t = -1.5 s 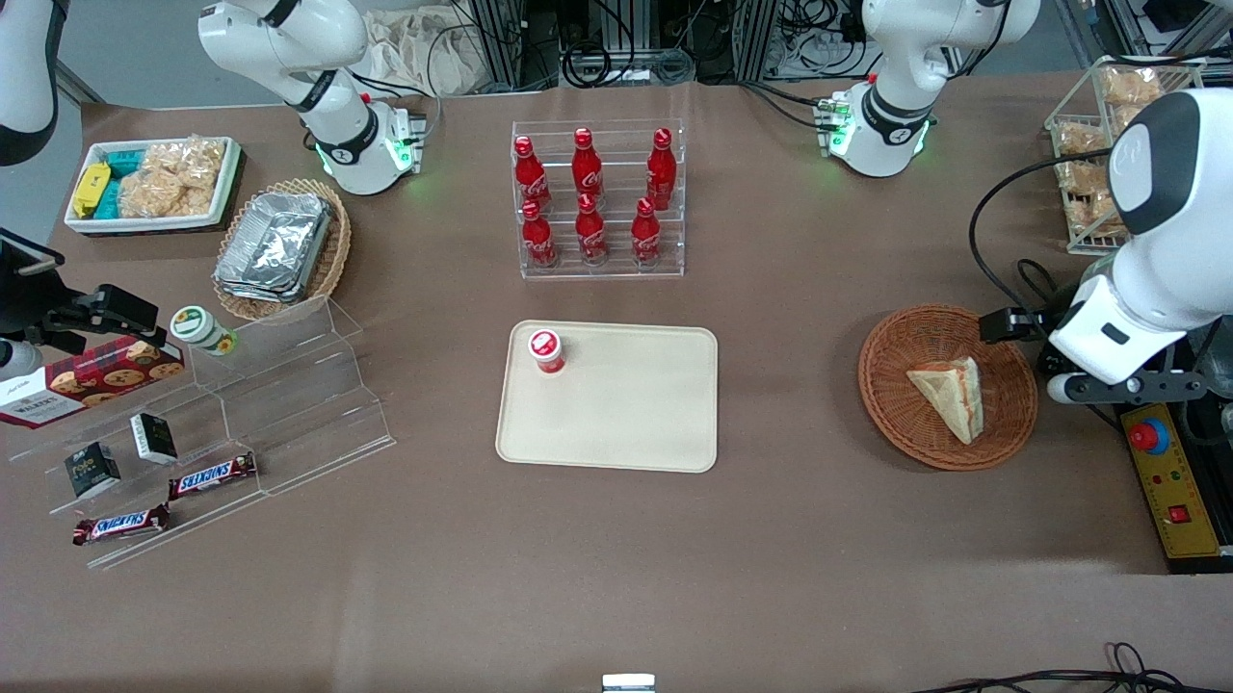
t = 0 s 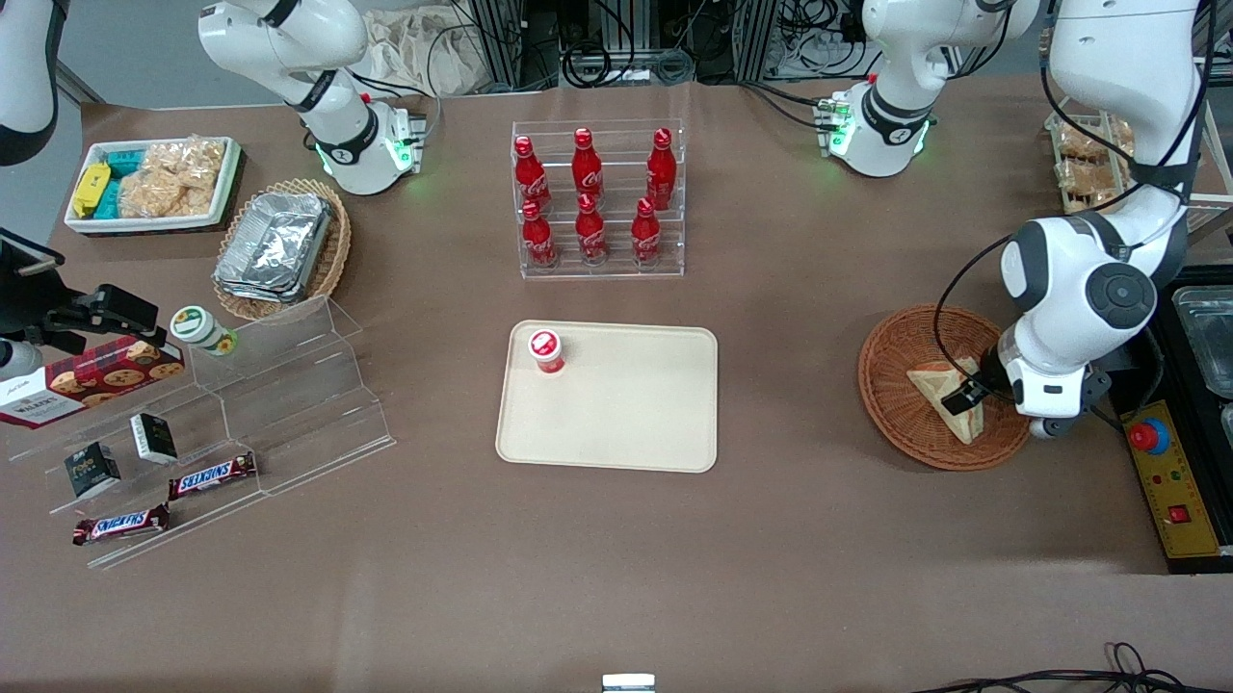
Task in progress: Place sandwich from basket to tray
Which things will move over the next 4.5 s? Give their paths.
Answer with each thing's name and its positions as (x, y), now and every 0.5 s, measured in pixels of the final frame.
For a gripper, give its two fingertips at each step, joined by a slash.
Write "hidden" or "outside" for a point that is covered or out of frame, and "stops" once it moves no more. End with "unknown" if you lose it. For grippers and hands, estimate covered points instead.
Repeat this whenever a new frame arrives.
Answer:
wrapped triangular sandwich: (952, 395) (972, 390) (992, 385) (1009, 381) hidden hidden hidden hidden hidden (678, 420)
right gripper: (954, 402)/(969, 385) (973, 393)/(990, 378) (991, 383)/(1011, 372) (988, 378)/(1009, 369) (847, 395)/(871, 390) (707, 413)/(733, 412) (665, 419)/(694, 419) (716, 399)/(748, 399) (805, 362)/(843, 362) (882, 331)/(925, 331)

